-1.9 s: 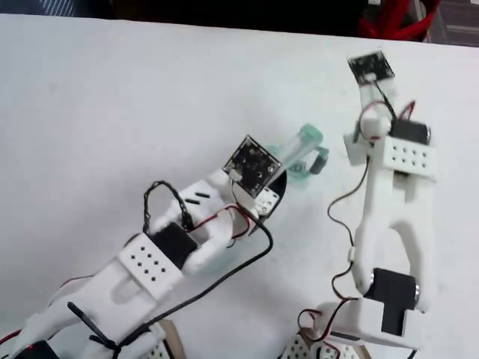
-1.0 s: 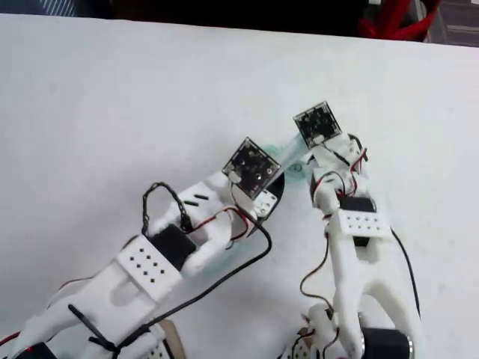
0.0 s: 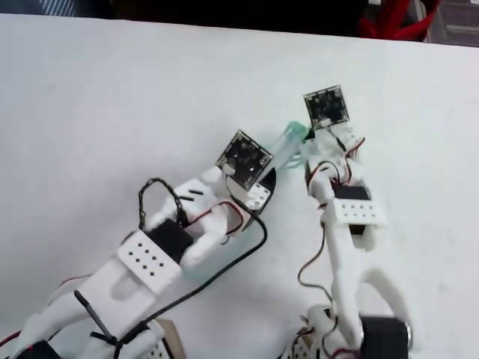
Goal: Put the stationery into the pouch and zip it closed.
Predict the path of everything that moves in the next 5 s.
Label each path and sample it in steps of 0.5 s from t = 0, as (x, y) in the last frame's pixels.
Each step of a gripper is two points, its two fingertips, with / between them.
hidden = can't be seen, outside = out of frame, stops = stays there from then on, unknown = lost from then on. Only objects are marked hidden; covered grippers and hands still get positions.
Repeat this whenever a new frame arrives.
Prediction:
mesh pouch with teal trim: (249, 197) (248, 197) (246, 201) (238, 195) (234, 188) (236, 183) (236, 177) (247, 145) (251, 144) (253, 150) (255, 153)
left gripper: (269, 162)/(275, 168) (268, 163)/(274, 168) (262, 168)/(268, 172) (248, 159)/(260, 167) (233, 152)/(251, 166) (225, 152)/(245, 171) (229, 148)/(245, 161) (218, 159)/(253, 181) (169, 142)/(210, 157) (128, 122)/(170, 128) (160, 117)/(194, 130)
right gripper: (310, 132)/(318, 130) (314, 118)/(322, 116) (342, 118)/(353, 119) (276, 140)/(311, 132) (225, 155)/(273, 140) (236, 144)/(271, 132) (245, 132)/(261, 127) (234, 110)/(246, 107) (236, 137)/(248, 130) (242, 171)/(255, 160) (246, 183)/(261, 170)

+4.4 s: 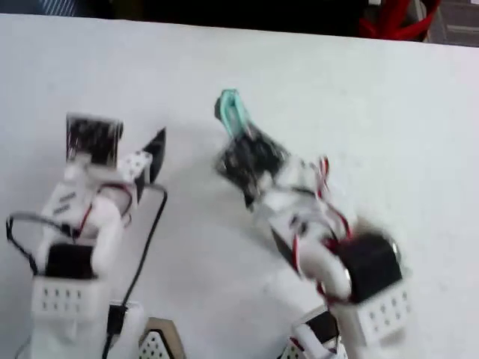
mesh pouch with teal trim: (253, 150) (255, 152) (256, 155) (257, 157) (256, 159) (268, 169) (268, 174) (268, 178) (269, 183) (270, 175) (269, 168)
left gripper: (122, 123)/(165, 127) (154, 118)/(189, 130) (185, 112)/(213, 132) (210, 105)/(231, 129) (213, 121)/(234, 141) (220, 117)/(245, 145) (225, 123)/(244, 143) (229, 129)/(242, 142) (234, 135)/(241, 140) (205, 97)/(211, 101) (178, 70)/(183, 73)
right gripper: (241, 169)/(254, 158) (246, 181)/(260, 168) (250, 192)/(265, 178) (254, 201)/(270, 186) (251, 202)/(267, 187) (255, 219)/(271, 203) (255, 224)/(271, 208) (256, 229)/(271, 213) (256, 233)/(271, 218) (263, 218)/(280, 205) (266, 203)/(284, 192)

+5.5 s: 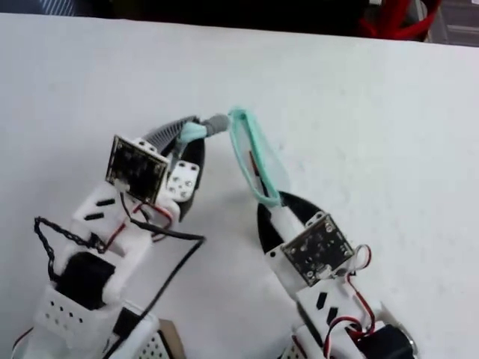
mesh pouch with teal trim: (262, 165) (254, 159) (253, 178) (260, 177) (260, 171) (247, 155) (235, 139) (231, 148) (228, 163) (228, 170) (238, 165)
left gripper: (195, 116)/(201, 120) (200, 121)/(206, 125) (215, 130)/(220, 134) (223, 128)/(229, 133) (263, 153)/(269, 159) (274, 163)/(279, 168) (285, 174)/(289, 178) (228, 144)/(242, 153) (155, 104)/(180, 120) (157, 110)/(190, 133) (200, 133)/(231, 169)
right gripper: (259, 203)/(278, 191) (245, 201)/(267, 183) (239, 185)/(268, 165) (258, 161)/(283, 162) (260, 159)/(285, 160) (248, 145)/(271, 143) (235, 131)/(257, 127) (228, 138)/(250, 133) (222, 150)/(245, 146) (217, 158)/(236, 153) (232, 166)/(252, 153)

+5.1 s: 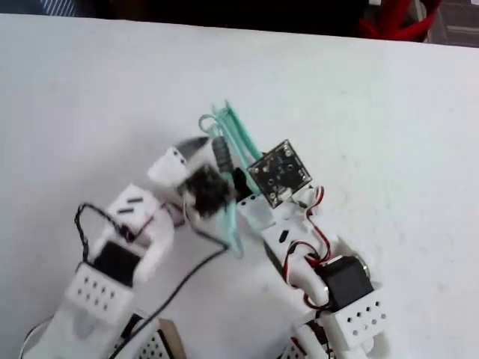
mesh pouch with teal trim: (240, 163) (256, 164) (262, 176) (286, 203) (310, 230) (292, 237) (280, 215) (251, 194) (266, 185) (254, 179) (247, 175)
left gripper: (210, 138)/(239, 177) (218, 158)/(247, 192) (224, 170)/(252, 204) (214, 183)/(242, 217) (205, 195)/(232, 231) (217, 204)/(234, 253) (228, 209)/(228, 243) (224, 197)/(226, 224) (227, 178)/(234, 193) (224, 178)/(234, 186) (223, 177)/(235, 182)
right gripper: (237, 168)/(256, 153) (250, 159)/(272, 145) (256, 171)/(269, 161) (262, 206)/(271, 193) (268, 241)/(274, 225) (247, 263)/(248, 245) (238, 266)/(235, 240) (263, 211)/(298, 159) (275, 203)/(323, 151) (295, 160)/(350, 138) (284, 134)/(335, 125)

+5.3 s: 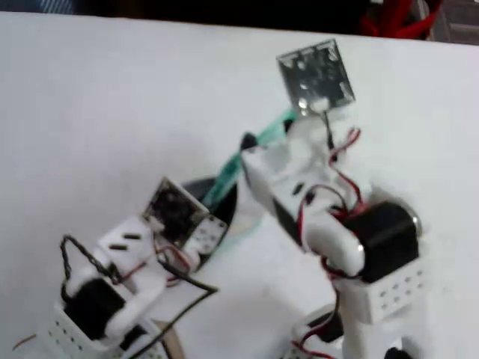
mesh pouch with teal trim: (247, 175) (247, 175) (247, 175) (244, 176) (239, 178) (240, 183) (241, 185) (243, 190) (246, 197) (258, 192) (256, 188)
left gripper: (224, 177)/(237, 182) (224, 177)/(237, 182) (223, 177)/(236, 182) (221, 178)/(234, 183) (213, 182)/(227, 188) (211, 190)/(233, 199) (210, 191)/(236, 206) (211, 192)/(243, 214) (214, 195)/(253, 223) (218, 195)/(261, 216) (224, 201)/(272, 227)
right gripper: (249, 133)/(289, 120) (221, 173)/(237, 138) (211, 200)/(214, 168) (204, 199)/(205, 175) (193, 194)/(195, 172) (191, 203)/(193, 193) (198, 190)/(200, 180) (217, 172)/(220, 163) (239, 159)/(244, 152) (280, 137)/(288, 132) (276, 133)/(284, 130)

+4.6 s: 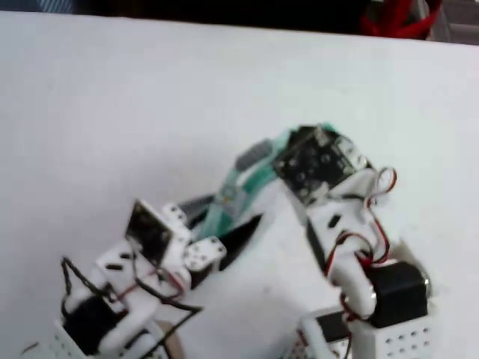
mesh pouch with teal trim: (260, 190) (255, 187) (257, 188) (268, 186) (275, 183) (270, 181) (253, 176) (246, 164) (220, 107) (230, 86) (254, 113)
left gripper: (219, 194)/(263, 214) (225, 203)/(275, 230) (232, 199)/(261, 207) (238, 201)/(264, 209) (242, 202)/(265, 209) (235, 197)/(257, 204) (216, 186)/(239, 193) (215, 161)/(226, 168) (202, 122)/(215, 128) (223, 90)/(232, 101) (272, 107)/(277, 123)
right gripper: (290, 132)/(297, 127) (273, 133)/(281, 130) (282, 129)/(290, 125) (322, 125)/(330, 123) (351, 123)/(359, 122) (358, 125)/(365, 125) (356, 133)/(364, 135) (335, 156)/(343, 157) (336, 146)/(380, 150) (331, 162)/(366, 167) (332, 167)/(362, 175)

